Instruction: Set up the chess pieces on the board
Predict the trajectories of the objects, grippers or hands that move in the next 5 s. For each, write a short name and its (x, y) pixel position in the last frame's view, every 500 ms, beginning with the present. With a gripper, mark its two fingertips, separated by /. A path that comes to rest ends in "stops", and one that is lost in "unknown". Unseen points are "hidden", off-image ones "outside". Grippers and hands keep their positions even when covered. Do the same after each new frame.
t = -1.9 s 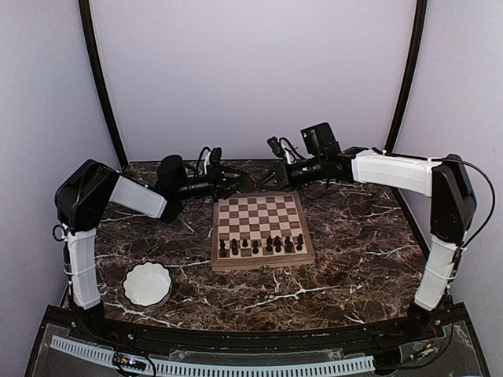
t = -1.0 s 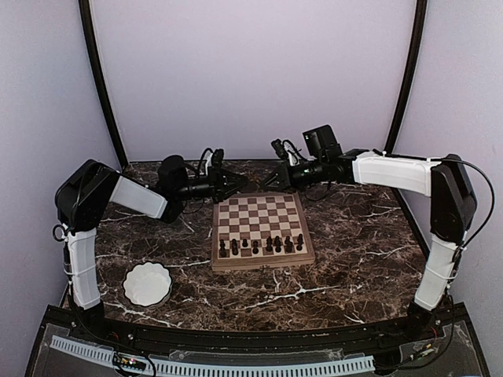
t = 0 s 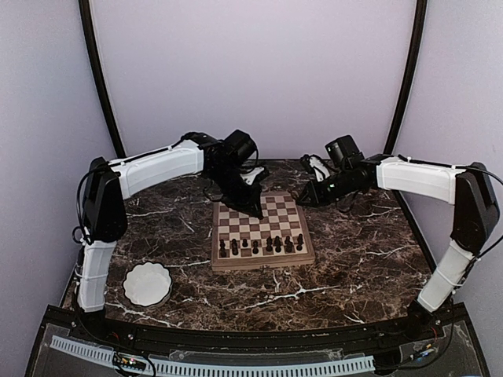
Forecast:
dark chess pawn: (260, 217) (257, 233) (256, 237) (255, 241) stops
dark chess bishop: (296, 196) (298, 194) (299, 194) (301, 194) (301, 195) (301, 196) (300, 192) (299, 187) (292, 192) (276, 207) (270, 208)
robot's left gripper: (257, 215)/(260, 216) (254, 231)/(257, 232) (253, 237)/(256, 238) (253, 238)/(257, 239) (253, 240)/(258, 241) (253, 241)/(259, 243) (253, 230)/(261, 231) (245, 149)/(269, 149) (197, 130)/(212, 127) (246, 197)/(249, 191) (255, 206)/(256, 200)
robot's right gripper: (299, 202)/(301, 202) (301, 199)/(304, 199) (302, 198)/(305, 198) (303, 199)/(305, 199) (304, 200)/(306, 200) (305, 200)/(307, 200) (305, 200)/(307, 199) (303, 190)/(305, 190) (300, 188)/(302, 188) (282, 212)/(284, 211) (274, 213)/(276, 212)

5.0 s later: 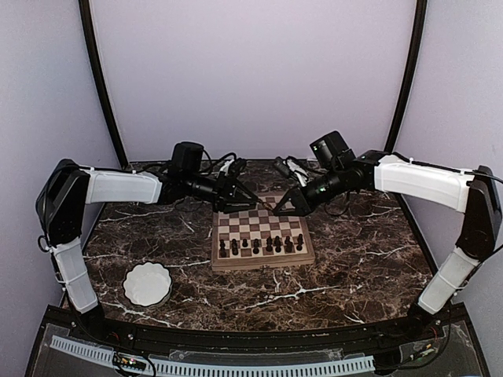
dark chess pawn: (265, 204) (263, 207) (263, 206) (272, 201) (265, 225) (263, 235) (264, 237) (266, 239) stops
dark chess bishop: (270, 208) (266, 210) (266, 210) (287, 218) (305, 216) (310, 216) (310, 216) (311, 217) (311, 217) (310, 215) (297, 210)
robot's left gripper: (255, 207)/(256, 201) (256, 208)/(258, 203) (258, 206)/(258, 204) (264, 194)/(265, 194) (261, 227)/(263, 229) (262, 227)/(264, 229) (262, 233)/(265, 235) (263, 236)/(266, 239) (263, 238)/(266, 241) (263, 237)/(267, 241) (255, 215)/(265, 220)
robot's right gripper: (274, 213)/(276, 212) (272, 215)/(273, 214) (271, 216)/(272, 215) (290, 227)/(292, 227) (310, 219)/(312, 218) (314, 219)/(316, 218) (315, 220)/(317, 219) (315, 220)/(317, 219) (315, 220)/(317, 219) (313, 219)/(316, 218) (310, 219)/(312, 219)

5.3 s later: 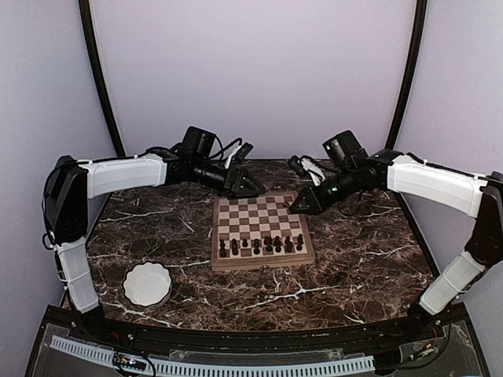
dark chess bishop: (287, 206) (271, 204) (270, 203) (268, 182) (272, 167) (272, 167) (272, 168) (269, 164) (232, 196) (235, 241) (243, 244)
robot's left gripper: (258, 195)/(264, 192) (267, 200)/(270, 193) (270, 205)/(271, 201) (269, 190)/(270, 188) (267, 166)/(268, 164) (268, 167)/(268, 165) (270, 168)/(270, 166) (258, 168)/(263, 161) (188, 176)/(200, 171) (178, 182)/(192, 179) (180, 187)/(194, 185)
robot's right gripper: (291, 210)/(293, 209) (275, 209)/(277, 208) (272, 207)/(274, 206) (289, 186)/(297, 185) (280, 166)/(286, 171) (275, 167)/(278, 172) (273, 168)/(275, 170) (271, 163)/(273, 164) (234, 199)/(236, 198) (238, 237)/(241, 235) (244, 242)/(246, 240)

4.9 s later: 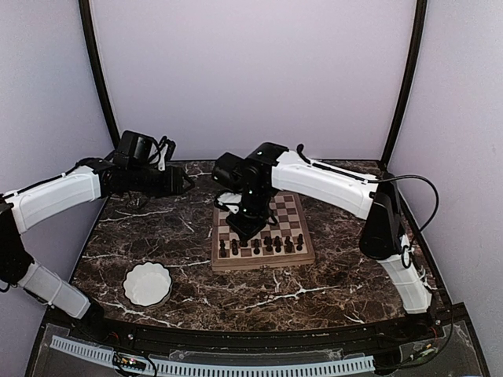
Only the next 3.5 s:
robot's right gripper: (244, 241)/(246, 239) (245, 247)/(247, 245) (247, 249)/(250, 247) (248, 249)/(252, 245) (247, 250)/(251, 247) (246, 249)/(249, 247) (244, 250)/(249, 246) (254, 195)/(266, 188)

